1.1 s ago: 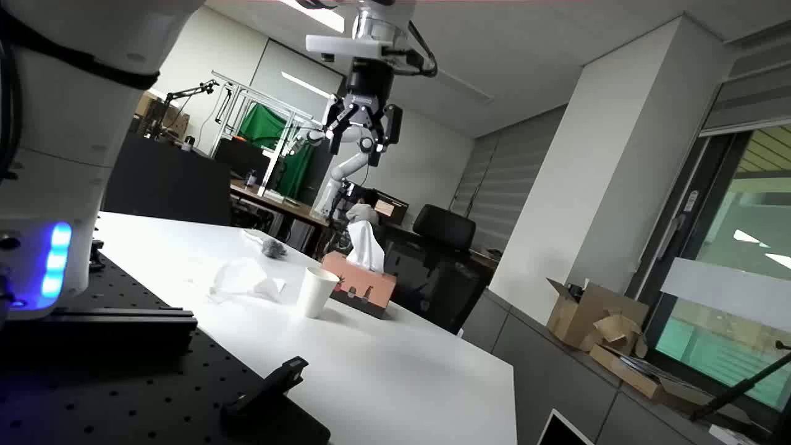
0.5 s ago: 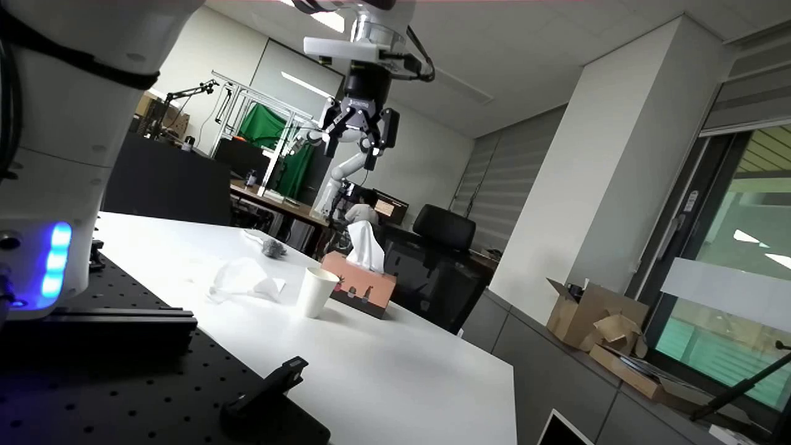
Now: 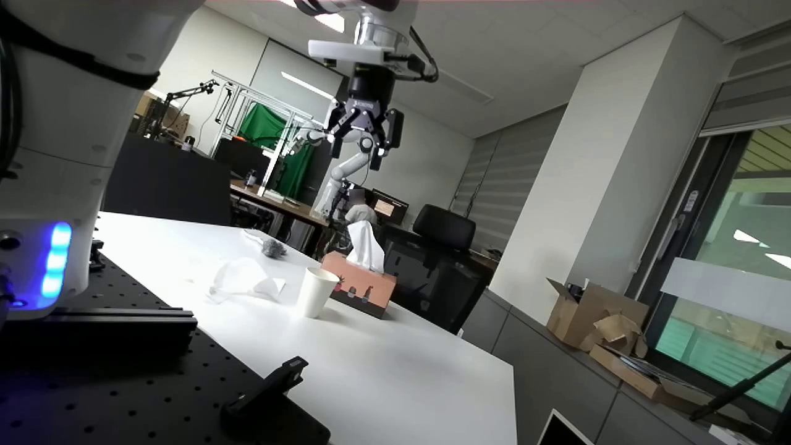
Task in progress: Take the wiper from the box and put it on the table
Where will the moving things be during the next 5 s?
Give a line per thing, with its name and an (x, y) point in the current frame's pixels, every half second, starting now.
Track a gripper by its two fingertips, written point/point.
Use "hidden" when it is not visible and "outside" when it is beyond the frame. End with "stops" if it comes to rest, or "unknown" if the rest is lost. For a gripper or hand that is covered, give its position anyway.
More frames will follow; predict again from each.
gripper: (374, 167)/(337, 156) (394, 202)/(359, 192) (408, 236)/(372, 231) (417, 245)/(383, 243) (417, 245)/(383, 243) (417, 245)/(384, 244) (398, 240)/(371, 243) (389, 234)/(367, 239) (384, 239)/(375, 241) (381, 243)/(381, 243) (381, 223)/(380, 223)

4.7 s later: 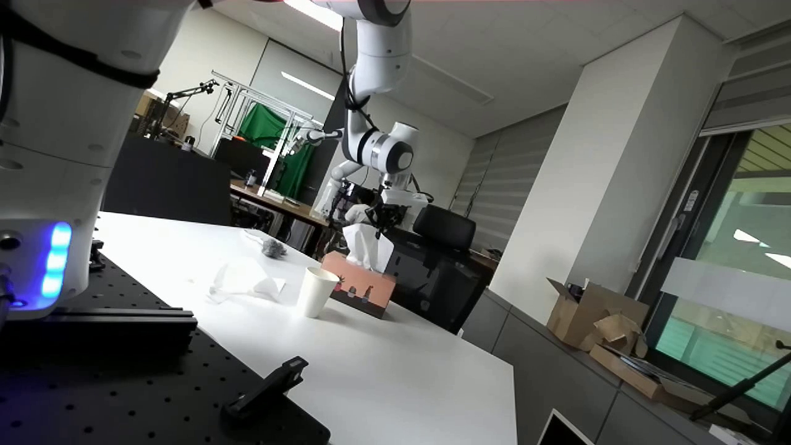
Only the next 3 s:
white tissue: (367, 248) (369, 238) (340, 204) (287, 210) (266, 241) (269, 254) (276, 262)
gripper: (380, 237)/(379, 237) (380, 205)/(380, 205) (355, 173)/(355, 173) (305, 180)/(304, 180) (281, 212)/(281, 212) (283, 232)/(283, 232) (301, 238)/(295, 237)

